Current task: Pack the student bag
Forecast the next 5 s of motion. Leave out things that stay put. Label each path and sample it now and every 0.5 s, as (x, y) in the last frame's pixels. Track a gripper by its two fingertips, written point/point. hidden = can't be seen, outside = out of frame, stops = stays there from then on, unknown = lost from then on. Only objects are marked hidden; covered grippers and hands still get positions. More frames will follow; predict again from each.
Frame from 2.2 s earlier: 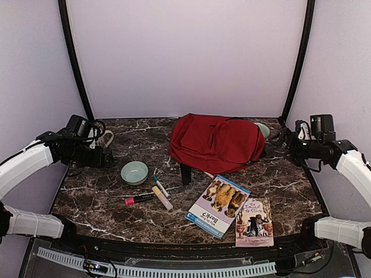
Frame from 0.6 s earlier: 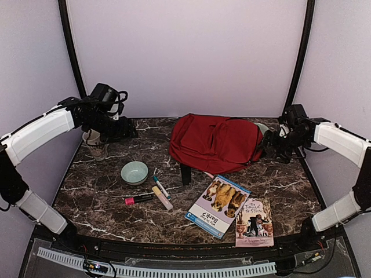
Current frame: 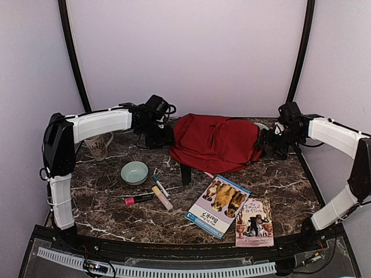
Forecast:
red backpack: (216, 143) (216, 143) (217, 142) (217, 142) (217, 142) (217, 143) (215, 140) (198, 143) (184, 149) (185, 152) (185, 152)
robot's left gripper: (162, 147)/(175, 144) (170, 150)/(181, 147) (180, 146)/(180, 146) (180, 146)/(181, 146) (180, 145)/(181, 144) (181, 145)/(182, 145) (181, 143)/(182, 143) (156, 114)/(157, 114) (144, 146)/(145, 146) (138, 143)/(152, 145) (157, 144)/(170, 152)
robot's right gripper: (253, 146)/(269, 156) (255, 142)/(271, 151) (255, 145)/(271, 154) (253, 138)/(271, 146) (250, 137)/(266, 144) (248, 146)/(257, 149) (248, 142)/(249, 142) (228, 129)/(228, 129) (214, 154)/(214, 154) (212, 156)/(218, 160) (224, 150)/(235, 152)

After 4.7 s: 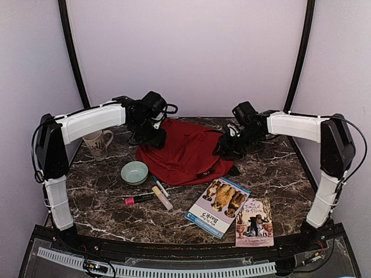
robot's left gripper: (150, 143)/(163, 147) (153, 144)/(171, 160) (165, 153)/(180, 169) (188, 167)/(196, 187) (195, 169)/(201, 182) (199, 174)/(199, 175) stops
robot's right gripper: (213, 154)/(223, 158) (235, 138)/(247, 140) (251, 140)/(271, 143) (252, 148)/(270, 151) (251, 155)/(268, 159) (246, 159)/(261, 162) (239, 162)/(250, 164) (219, 167)/(230, 168) (207, 174)/(216, 175) (210, 178)/(210, 178) (214, 167)/(214, 167)

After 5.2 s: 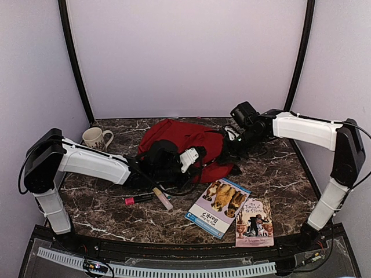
red backpack: (186, 152) (187, 152) (188, 151) (189, 151) (190, 151) (193, 152) (198, 152) (196, 153) (197, 156) (196, 158) (195, 159)
robot's left gripper: (199, 171)/(199, 172) (195, 171)/(195, 171) (189, 151)/(203, 171) (200, 152)/(214, 168) (208, 166)/(213, 171) (211, 166)/(212, 166) (211, 156)/(211, 157) (206, 139)/(207, 139) (195, 160)/(196, 161) (189, 154)/(199, 165) (192, 143)/(210, 155)
robot's right gripper: (218, 162)/(218, 162) (223, 157)/(224, 157) (223, 152)/(224, 152) (222, 152)/(222, 152) (223, 153)/(224, 153) (237, 145)/(237, 145) (241, 133)/(242, 133) (243, 125)/(243, 125) (245, 146)/(245, 146) (240, 147)/(240, 147) (236, 151)/(236, 151)

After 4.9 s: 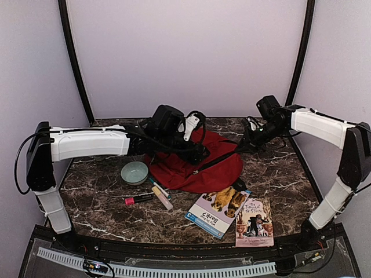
robot's left gripper: (191, 142)/(209, 155) (204, 155)/(223, 165) (216, 153)/(235, 164) (221, 168)/(222, 168) (215, 170)/(215, 170) (213, 168)/(214, 169) (215, 161)/(215, 161) (217, 163)/(217, 163) (217, 172)/(218, 173) (218, 165)/(221, 168) (212, 152)/(224, 165)
robot's right gripper: (236, 151)/(236, 151) (236, 153)/(236, 153) (236, 156)/(236, 156) (237, 155)/(237, 155) (238, 144)/(238, 144) (233, 137)/(233, 137) (230, 135)/(230, 135) (231, 135)/(232, 135) (243, 126)/(243, 126) (243, 130)/(252, 136) (255, 145)/(267, 151)

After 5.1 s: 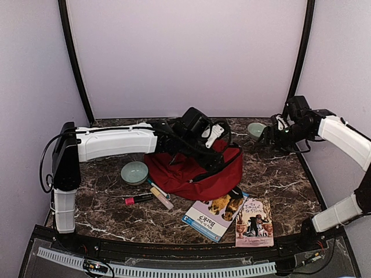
pink Taming of the Shrew book: (254, 222) (254, 222) (254, 222) (254, 222) (248, 222) (252, 213) (259, 162) (252, 122) (235, 113) (227, 125) (225, 126)
robot's left gripper: (210, 151)/(223, 164) (216, 157)/(226, 168) (232, 190)/(240, 197) (233, 203)/(240, 209) (234, 212)/(239, 217) (234, 211)/(240, 216) (230, 152)/(247, 167) (185, 100)/(197, 103) (189, 99)/(191, 91) (210, 105)/(212, 95) (224, 103)/(225, 103)
robot's right gripper: (255, 145)/(268, 152) (259, 168)/(275, 175) (263, 188)/(279, 195) (262, 209)/(278, 217) (258, 216)/(263, 220) (261, 207)/(262, 207) (271, 157)/(271, 158) (266, 117)/(267, 117) (248, 109)/(248, 110) (240, 122)/(240, 122) (240, 123)/(240, 123)

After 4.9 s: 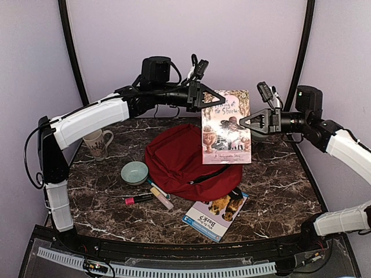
pink Taming of the Shrew book: (226, 127) (220, 120) (224, 99) (230, 93) (237, 90) (240, 101) (242, 112) (258, 123) (272, 133) (277, 141) (279, 145)
robot's left gripper: (224, 103)/(225, 102) (211, 95)/(211, 94) (205, 81)/(206, 80) (213, 77)/(214, 76) (218, 72)/(218, 71) (220, 80)/(220, 79) (208, 112)/(214, 109) (176, 126)/(195, 131) (187, 153)/(198, 161) (208, 171)/(217, 183) (217, 153)/(227, 163)
robot's right gripper: (240, 123)/(240, 123) (235, 115)/(239, 128) (250, 96)/(248, 117) (249, 107)/(252, 129) (251, 94)/(249, 105) (254, 94)/(254, 95) (257, 110)/(257, 111) (272, 116)/(273, 117) (285, 130)/(285, 131) (288, 139)/(289, 140) (291, 143)/(292, 145)

